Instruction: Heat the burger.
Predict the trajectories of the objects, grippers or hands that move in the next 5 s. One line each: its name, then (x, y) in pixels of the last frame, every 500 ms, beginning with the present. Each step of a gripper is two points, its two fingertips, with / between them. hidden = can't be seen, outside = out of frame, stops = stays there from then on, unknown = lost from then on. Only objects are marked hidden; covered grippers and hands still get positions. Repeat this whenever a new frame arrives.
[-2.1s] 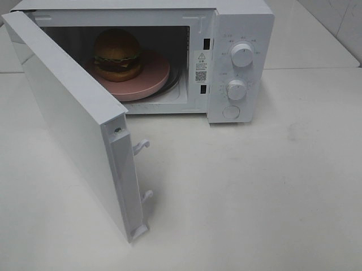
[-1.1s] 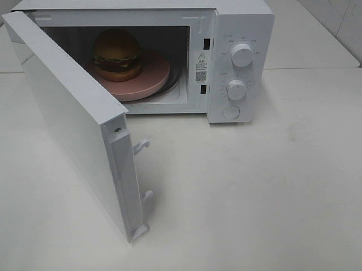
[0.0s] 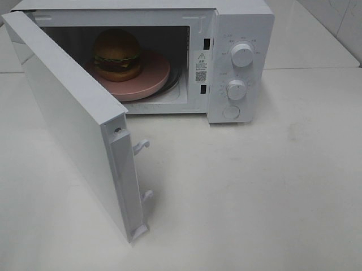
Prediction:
white microwave door: (75, 123) (75, 123) (75, 123) (75, 123) (75, 123) (75, 123) (75, 123) (92, 112) (112, 86) (117, 73) (117, 71)
left gripper: outside outside outside outside outside outside (7, 76)/(10, 82) (48, 71)/(51, 77) (88, 60)/(91, 66) (118, 48)/(123, 51) (147, 47)/(152, 49)

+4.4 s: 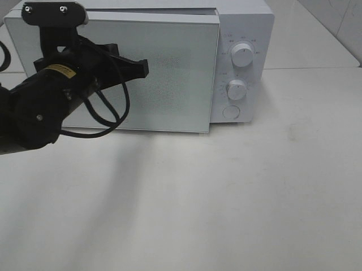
left gripper: (112, 48)/(117, 51) (143, 46)/(148, 49) (165, 47)/(171, 50) (166, 75)/(171, 78) (178, 112)/(183, 115) (168, 121)/(172, 125) (137, 117)/(139, 122) (78, 119)/(78, 125) outside outside outside

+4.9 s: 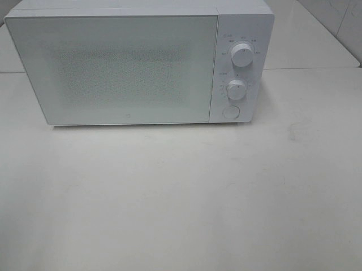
right gripper: outside outside outside outside outside outside outside (321, 20)/(326, 12) (282, 61)/(288, 55) (244, 85)/(250, 81) (226, 86)/(241, 84)

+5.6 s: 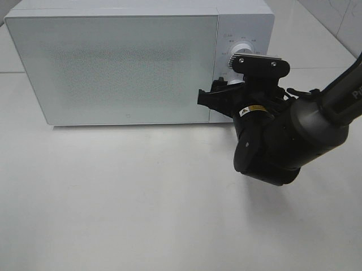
right gripper: (218, 85)/(249, 86) (221, 86)/(248, 87) (224, 87)/(247, 89) (225, 87)/(246, 89) (226, 86)/(246, 90) (227, 86)/(246, 91) (228, 84)/(245, 93) (230, 82)/(242, 96) (234, 80)/(238, 98) (237, 80)/(234, 98) (239, 81)/(231, 98)

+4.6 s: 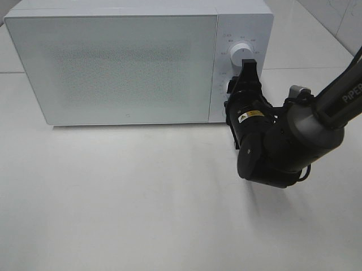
right gripper: (238, 80)/(233, 98) (239, 81)/(231, 98) (239, 81)/(231, 98) (239, 81)/(231, 98) (235, 81)/(226, 110) (234, 79)/(232, 115) (227, 84)/(234, 108) (233, 122)/(235, 118) (282, 156)/(280, 145) outside outside

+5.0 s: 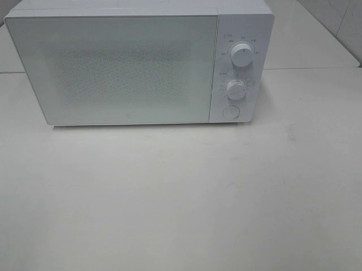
right gripper: outside outside outside outside outside outside (333, 51)/(336, 40) (312, 65)/(316, 56) (299, 88)/(303, 80) (265, 117)/(270, 110) (233, 117)/(238, 112)

